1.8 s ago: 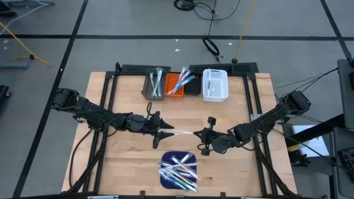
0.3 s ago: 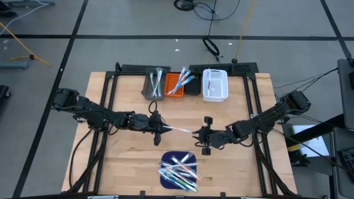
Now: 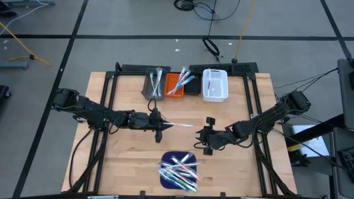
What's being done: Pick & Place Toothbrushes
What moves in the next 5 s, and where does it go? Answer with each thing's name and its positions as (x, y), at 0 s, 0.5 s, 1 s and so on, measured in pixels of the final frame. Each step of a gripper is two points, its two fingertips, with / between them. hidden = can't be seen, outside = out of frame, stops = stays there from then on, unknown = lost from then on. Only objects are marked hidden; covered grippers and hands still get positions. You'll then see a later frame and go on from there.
wrapped orange toothbrush: (176, 124) (176, 108) (181, 104) (186, 106) (188, 107) (190, 108) (190, 108) (190, 107) (190, 104) (202, 89) (201, 80)
robot's left gripper: (173, 125)/(173, 125) (174, 108)/(174, 108) (179, 108)/(179, 108) (182, 106)/(182, 106) (184, 109)/(184, 109) (184, 111)/(184, 111) (184, 111)/(184, 111) (184, 111)/(185, 112) (180, 108)/(182, 115) (174, 113)/(176, 120) (174, 113)/(176, 120)
robot's right gripper: (196, 138)/(196, 133) (199, 137)/(199, 133) (195, 133)/(196, 129) (190, 121)/(192, 117) (201, 114)/(202, 110) (198, 109)/(198, 106) (195, 107)/(195, 104) (195, 105)/(195, 104) (197, 102)/(197, 101) (204, 88)/(204, 88) (203, 79)/(203, 78)

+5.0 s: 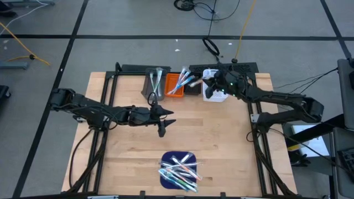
wrapped orange toothbrush: (201, 80) (197, 80) stops
robot's left gripper: (174, 113)/(176, 120) (173, 111)/(176, 118) (173, 111)/(176, 119) (173, 111)/(175, 119) (173, 111)/(175, 119) (173, 111)/(175, 119) (172, 112)/(175, 119) (172, 118)/(174, 126) (170, 128)/(171, 136) stops
robot's right gripper: (203, 79)/(203, 78) (196, 77)/(197, 77) (193, 78)/(193, 77) (194, 76)/(196, 74) (194, 75)/(198, 71) (193, 70)/(198, 66) (196, 66)/(201, 61) (190, 80)/(194, 75) (184, 117)/(185, 111) (190, 152)/(190, 144) (190, 169)/(190, 161)

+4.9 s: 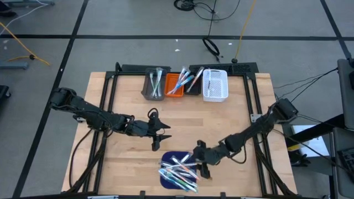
wrapped orange toothbrush: (186, 168) (186, 169) (186, 169) (187, 163) (186, 150) (183, 139) (180, 130) (177, 122) (177, 120) (178, 114) (181, 101)
robot's left gripper: (171, 128)/(172, 136) (171, 128)/(172, 136) (171, 128)/(172, 136) (171, 128)/(172, 136) (173, 127)/(174, 135) (174, 127)/(175, 135) (175, 124)/(176, 132) (177, 117)/(178, 124) (180, 119)/(180, 119) (180, 115)/(180, 115) (181, 97)/(181, 97)
robot's right gripper: (190, 168)/(189, 160) (188, 175)/(188, 167) (189, 172)/(189, 171) (189, 169)/(189, 169) (190, 150)/(190, 150) (185, 140)/(185, 140) (181, 130)/(181, 130) (179, 124)/(179, 124) (180, 123)/(180, 123) (181, 126)/(182, 123) (186, 137)/(187, 132)

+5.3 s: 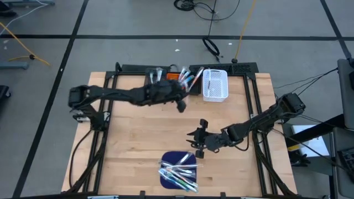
wrapped orange toothbrush: (184, 93) (192, 81) (194, 77) (194, 79) stops
robot's left gripper: (189, 92)/(189, 92) (196, 81)/(196, 81) (192, 74)/(193, 74) (192, 77)/(192, 77) (192, 79)/(193, 80) (191, 78)/(195, 82) (186, 81)/(191, 86) (184, 108)/(185, 113) (178, 128)/(178, 134) (172, 146)/(172, 152) (172, 161)/(172, 167)
robot's right gripper: (186, 140)/(187, 135) (191, 147)/(191, 143) stops

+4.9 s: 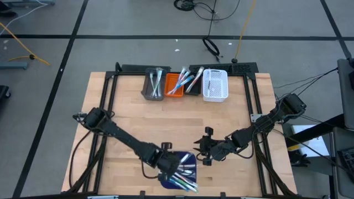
wrapped orange toothbrush: (181, 177) (183, 179) (184, 177) (184, 172) (181, 163) (178, 154) (179, 152) (180, 151) (183, 144) (183, 132) (183, 125)
wrapped green toothbrush: (181, 181) (182, 182) (182, 180) (182, 177) (180, 171) (179, 165) (179, 162) (180, 160) stops
robot's left gripper: (172, 160)/(172, 166) (172, 169)/(171, 175) (173, 169)/(171, 175) (174, 172)/(174, 172) (173, 163)/(173, 163) (167, 155)/(167, 155) (169, 151)/(169, 152) (170, 151)/(170, 151) (170, 149)/(170, 149) (169, 139)/(169, 139) (168, 128)/(169, 129)
robot's right gripper: (193, 148)/(194, 143) (193, 148)/(194, 143) (193, 148)/(194, 143) (193, 148)/(194, 143) (193, 148)/(193, 144) (191, 149)/(191, 145) (191, 152)/(191, 147) (191, 151)/(190, 146) (190, 146)/(190, 146) (190, 137)/(190, 137) (187, 128)/(187, 128)

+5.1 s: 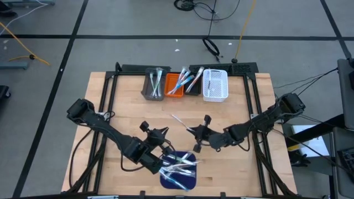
wrapped orange toothbrush: (183, 124) (188, 103) (189, 105) (192, 103) (191, 103) (192, 103) (192, 102) (192, 102) (192, 101) (191, 95) (190, 82)
robot's left gripper: (168, 127)/(169, 127) (169, 120)/(170, 121) (181, 111)/(182, 111) (185, 107)/(186, 108) (190, 104)/(190, 105) (189, 101)/(191, 105) (190, 97)/(192, 101) (194, 96)/(195, 97) (195, 97)/(195, 98) (193, 89)/(193, 90) (191, 73)/(191, 74)
robot's right gripper: (187, 128)/(187, 128) (190, 115)/(190, 115) (190, 117)/(190, 117) (194, 114)/(194, 113) (193, 115)/(193, 114) (193, 114)/(193, 114) (192, 112)/(192, 112) (192, 113)/(192, 112) (192, 114)/(193, 112) (194, 116)/(197, 111) (193, 125)/(195, 120)

